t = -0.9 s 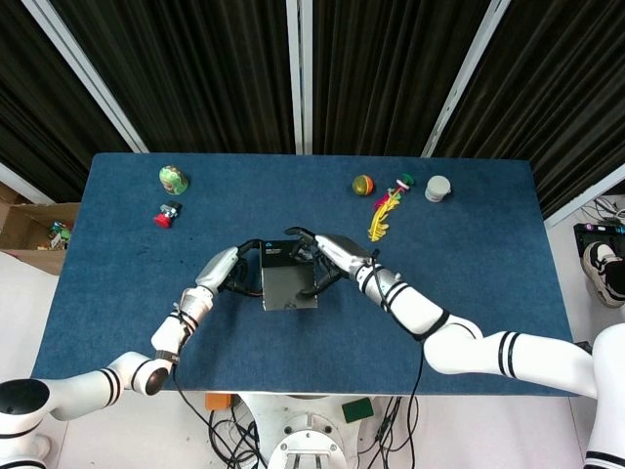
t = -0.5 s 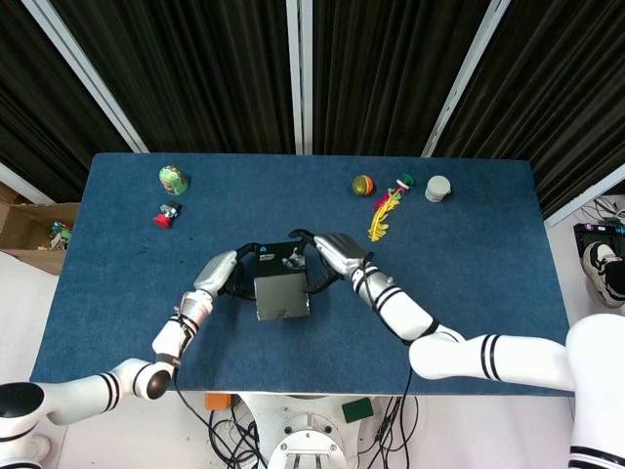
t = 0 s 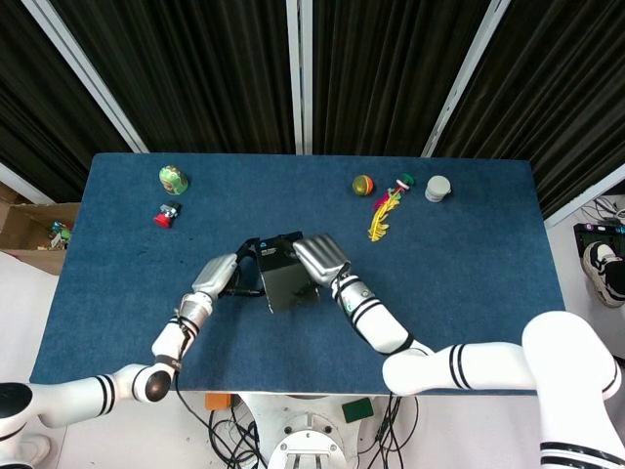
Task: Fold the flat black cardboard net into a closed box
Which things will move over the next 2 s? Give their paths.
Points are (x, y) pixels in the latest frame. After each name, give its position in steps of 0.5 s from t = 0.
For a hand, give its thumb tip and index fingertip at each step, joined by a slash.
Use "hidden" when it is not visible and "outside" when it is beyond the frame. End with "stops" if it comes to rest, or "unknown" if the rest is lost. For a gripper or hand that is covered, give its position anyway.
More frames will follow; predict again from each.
left robot hand: (263, 292)/(258, 239) (254, 304)/(248, 249) (215, 300)/(216, 238) (203, 295)/(204, 233) (196, 289)/(198, 226)
right robot hand: (296, 294)/(280, 240) (293, 299)/(275, 253) (294, 292)/(280, 258) (290, 285)/(284, 264) (296, 287)/(285, 265)

